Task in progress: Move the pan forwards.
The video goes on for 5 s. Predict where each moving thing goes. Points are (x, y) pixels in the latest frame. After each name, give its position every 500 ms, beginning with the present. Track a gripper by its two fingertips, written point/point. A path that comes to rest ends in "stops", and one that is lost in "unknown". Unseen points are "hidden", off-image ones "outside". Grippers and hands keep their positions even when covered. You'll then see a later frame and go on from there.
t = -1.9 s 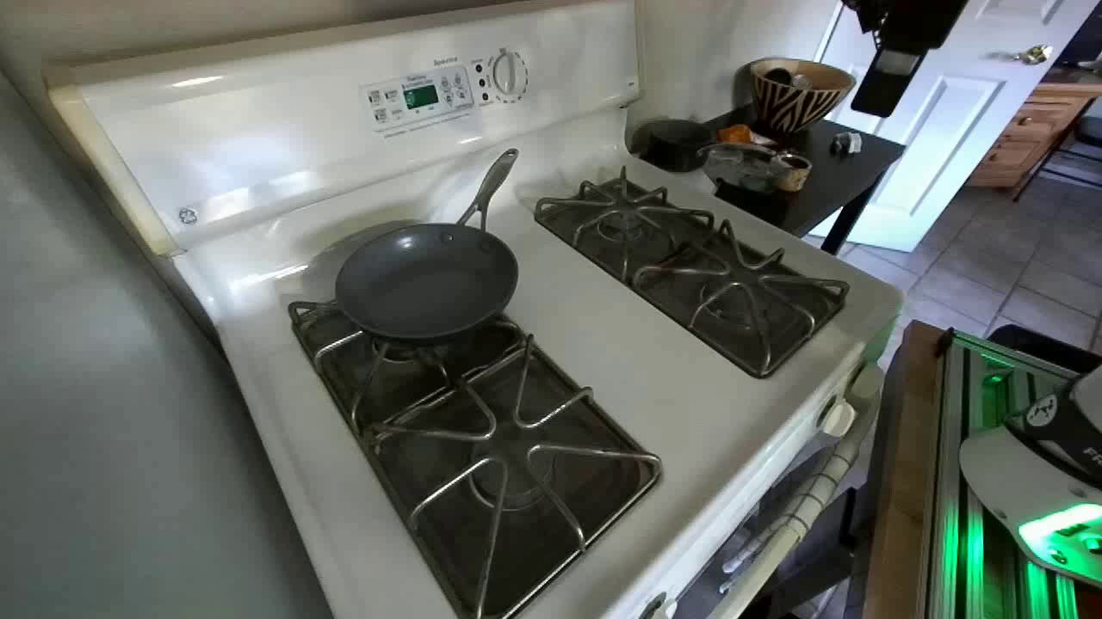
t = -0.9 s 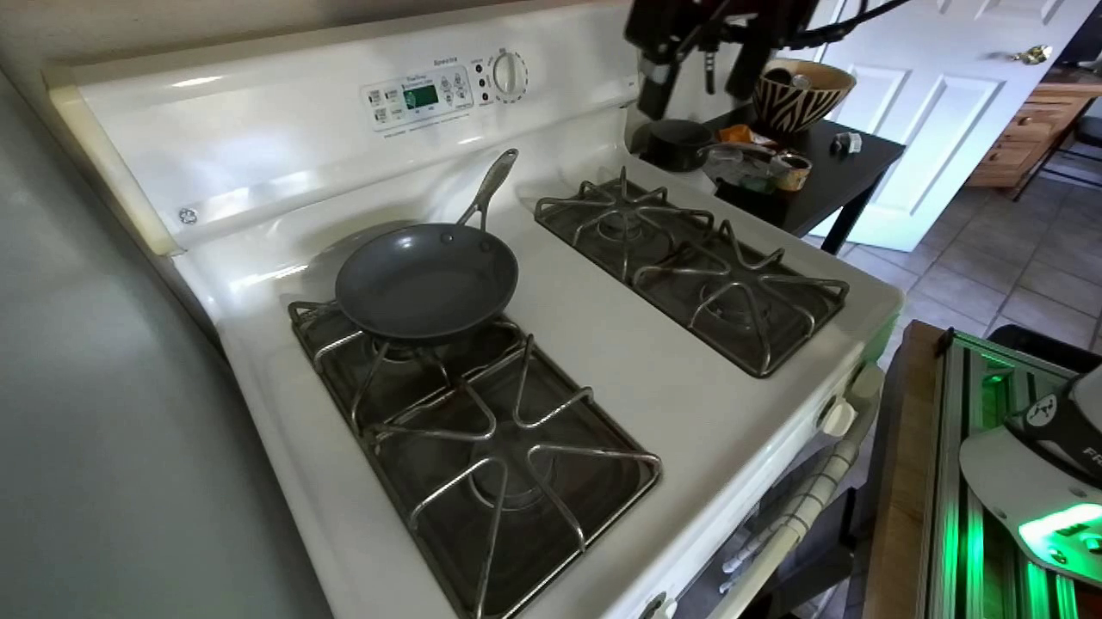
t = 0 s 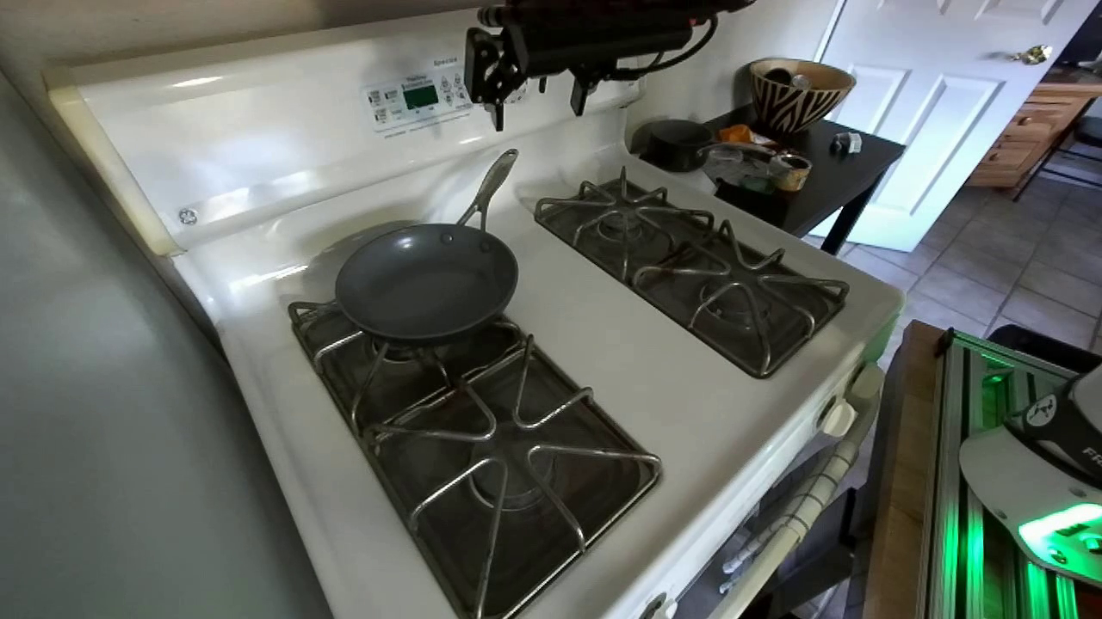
dark grey frying pan: (430, 275) (430, 275) (430, 275) (430, 275) (430, 275) (430, 275) (431, 275) (443, 279) (460, 286) (459, 294) (458, 302)
gripper: (573, 109)/(501, 123) (564, 113)/(495, 129) (551, 156)/(487, 174) (522, 183)/(461, 196) (503, 197)/(447, 206) (499, 207)/(452, 216) (491, 213)/(461, 218) (479, 213)/(462, 216) (481, 215)/(467, 217) (490, 223)/(477, 225) (491, 227)/(479, 229)

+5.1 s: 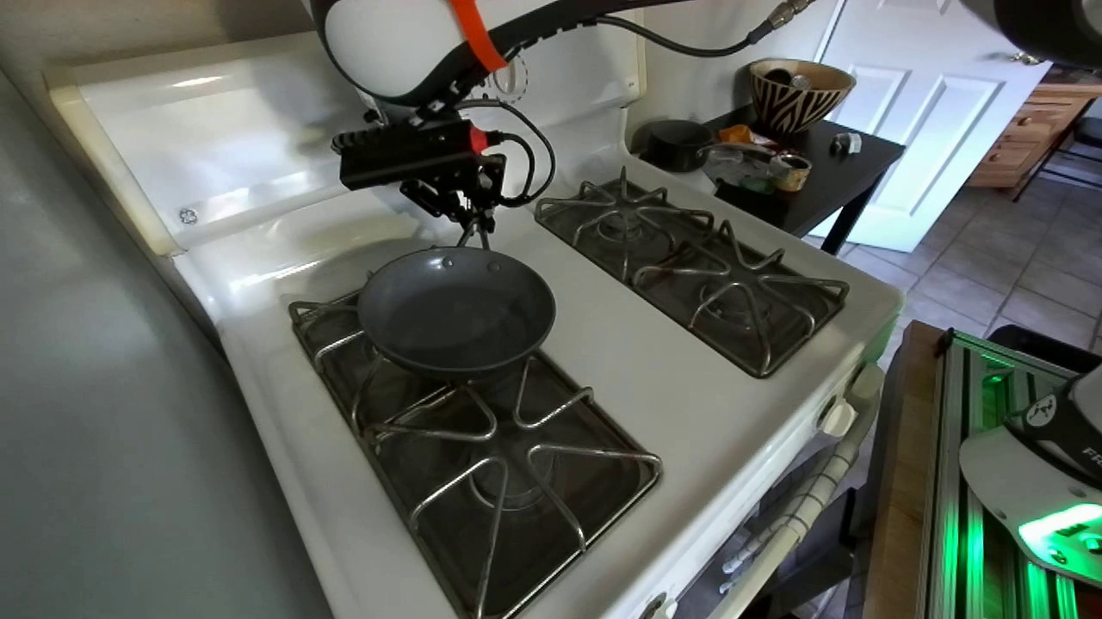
dark grey frying pan: (458, 303) (459, 312) (459, 321) (461, 330) (464, 340) (470, 351) (476, 362) (482, 373) (486, 384) (491, 394) (499, 401)
gripper: (489, 227)/(477, 229) (482, 235)/(470, 237) (478, 236)/(466, 238) (471, 241)/(458, 245) (468, 245)/(455, 249) (468, 253)/(455, 257) (472, 260)/(458, 264) (479, 265)/(465, 270) (476, 274)/(462, 279) (478, 278)/(464, 284) (484, 285)/(470, 290)

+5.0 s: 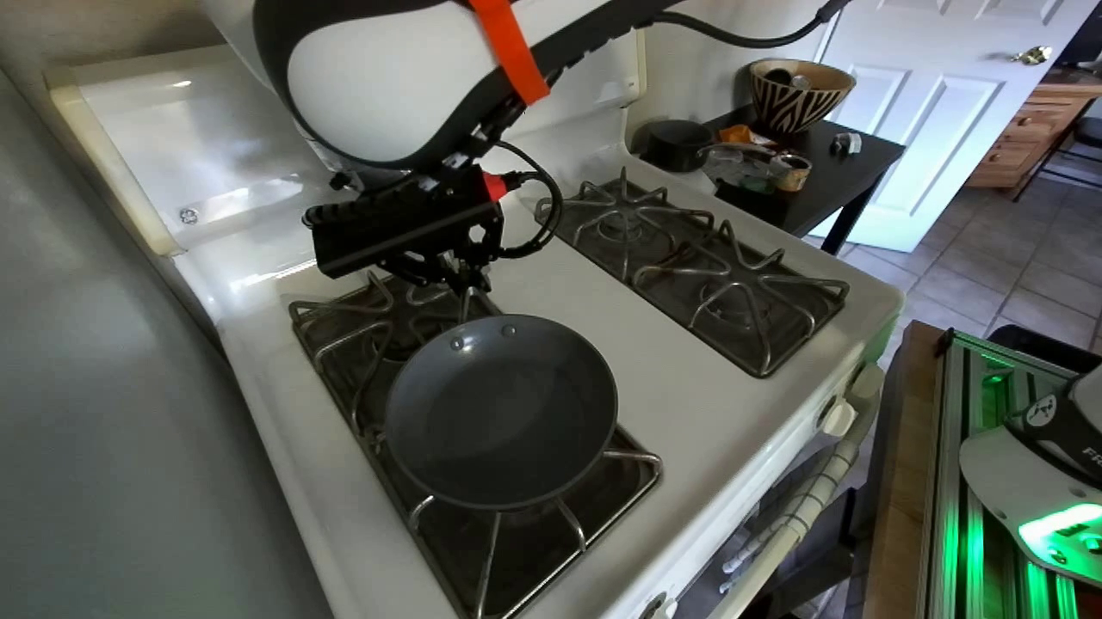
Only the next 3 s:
gripper: (484, 285)/(470, 290) (485, 286)/(470, 292) (487, 290)/(473, 295) (489, 291)/(472, 298) (507, 288)/(447, 313) (490, 234)/(410, 261) (512, 148)/(420, 172)

